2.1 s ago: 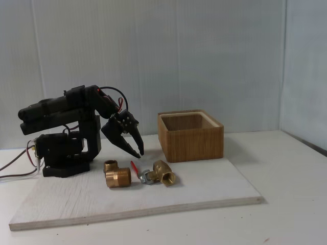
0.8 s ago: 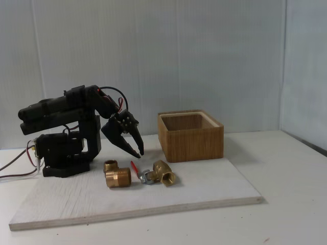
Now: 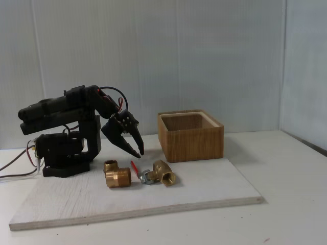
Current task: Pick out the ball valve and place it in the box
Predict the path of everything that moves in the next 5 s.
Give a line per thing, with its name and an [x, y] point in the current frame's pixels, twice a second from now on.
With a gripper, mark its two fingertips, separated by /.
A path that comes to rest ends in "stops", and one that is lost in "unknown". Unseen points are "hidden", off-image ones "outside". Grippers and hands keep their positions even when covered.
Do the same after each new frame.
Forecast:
gripper: [144, 156]/[144, 156] [150, 150]/[150, 150] [152, 121]/[152, 122] [157, 87]/[156, 87] [170, 92]/[170, 92] [167, 109]/[167, 109] [162, 132]/[162, 132] [158, 135]/[158, 135] [154, 139]/[127, 140] [153, 162]/[126, 161] [152, 178]/[126, 177]

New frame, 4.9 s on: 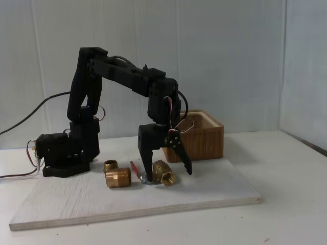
brass ball valve with red handle: [156, 174] [156, 173] [157, 172] [158, 172] [159, 171] [154, 173] [154, 173] [159, 158] [165, 152] [171, 145] [174, 131]
gripper: [152, 178]/[126, 177] [152, 179]/[126, 177] [152, 180]/[126, 178] [154, 181]/[128, 180] [158, 181]/[149, 181] [157, 181]/[149, 181] [157, 181]/[150, 181] [162, 158]/[154, 157] [165, 151]/[157, 151] [173, 143]/[165, 144] [178, 137]/[170, 138]

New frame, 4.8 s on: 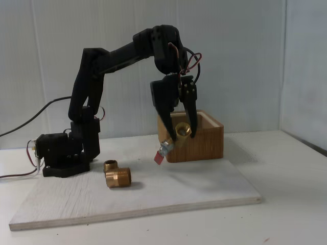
brass ball valve with red handle: [175, 141] [174, 116] [174, 93] [180, 78] [178, 86] [182, 90] [187, 99] [188, 116] [188, 125] [189, 134] [187, 136]
gripper: [177, 138]/[169, 138] [179, 114]/[171, 116] [176, 86]/[168, 90] [182, 71]/[176, 76] [182, 86]/[176, 88] [185, 88]/[179, 91] [195, 105]/[188, 107] [193, 117]/[187, 118] [193, 128]/[187, 128] [194, 136]/[188, 137] [193, 137]/[187, 137]

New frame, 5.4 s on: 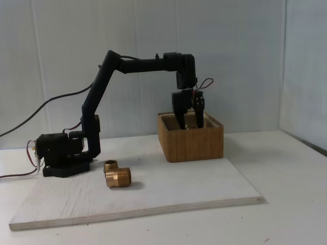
gripper: [191, 137]/[185, 137] [188, 144]/[182, 144] [184, 146]/[178, 146] [182, 146]/[176, 146] [182, 146]/[173, 145] [181, 146]/[165, 144] [180, 138]/[163, 136] [185, 129]/[168, 128] [190, 106]/[173, 109] [184, 100]/[170, 104] [169, 115]/[169, 115]

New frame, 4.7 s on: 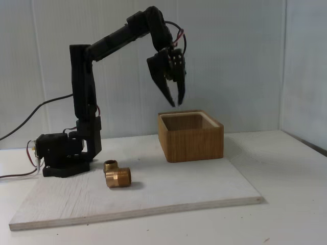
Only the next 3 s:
gripper: [179, 106]/[178, 106] [157, 112]/[157, 112] [149, 127]/[148, 127] [149, 145]/[149, 145] [146, 154]/[146, 154] [142, 155]/[141, 155] [141, 155]/[141, 155]

